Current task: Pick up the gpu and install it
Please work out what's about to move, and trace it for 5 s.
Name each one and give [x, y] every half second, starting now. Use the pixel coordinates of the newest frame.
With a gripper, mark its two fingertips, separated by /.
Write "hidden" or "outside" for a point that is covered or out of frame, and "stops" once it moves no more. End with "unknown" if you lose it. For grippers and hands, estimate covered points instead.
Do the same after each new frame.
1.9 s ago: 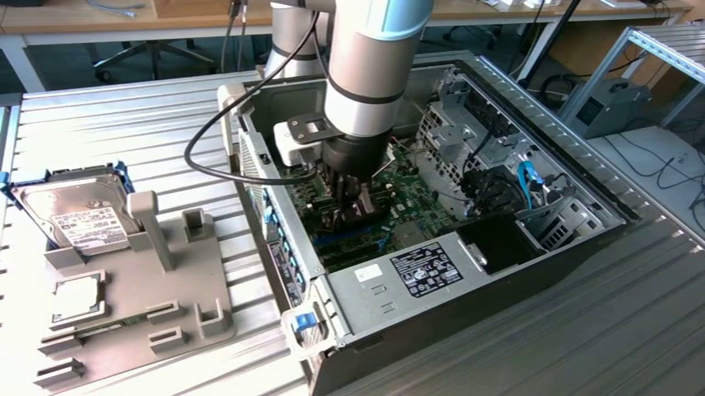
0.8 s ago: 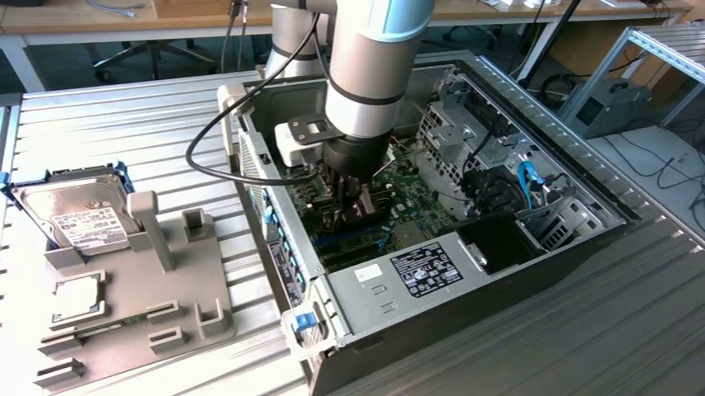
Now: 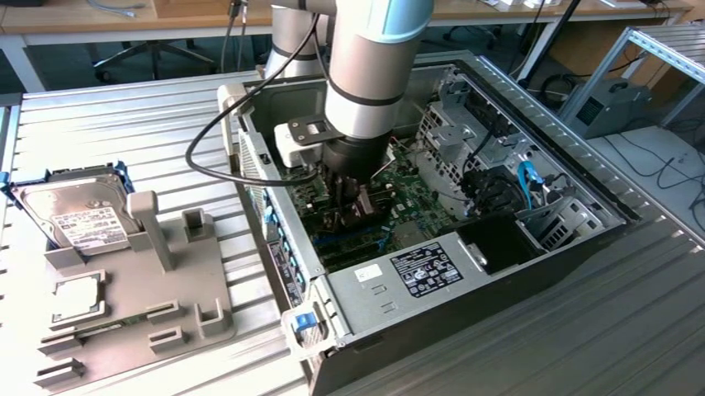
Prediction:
gripper: [337, 213]/[343, 226] [336, 210]/[344, 227] [338, 199]/[346, 216] [339, 190]/[347, 206] [347, 193]/[350, 198] [360, 192]/[360, 193] [370, 189]/[370, 190] [370, 189]/[370, 190] [366, 191]/[366, 191] [349, 197]/[349, 197] [342, 203]/[342, 203]

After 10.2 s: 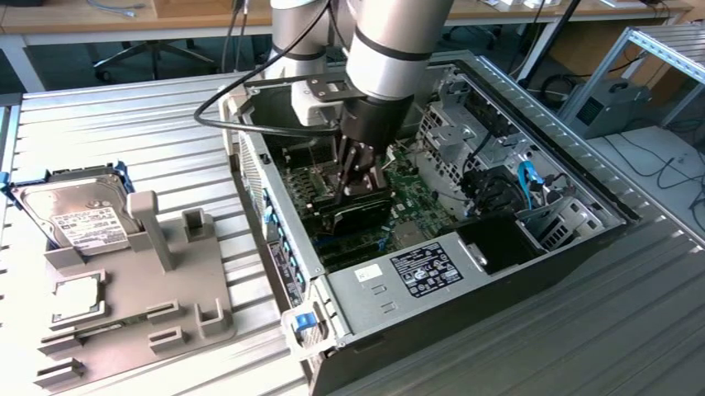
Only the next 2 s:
gripper: [345, 199]/[346, 200] [354, 196]/[355, 196] [366, 191]/[366, 192] [374, 187]/[374, 188] [379, 182]/[379, 182]

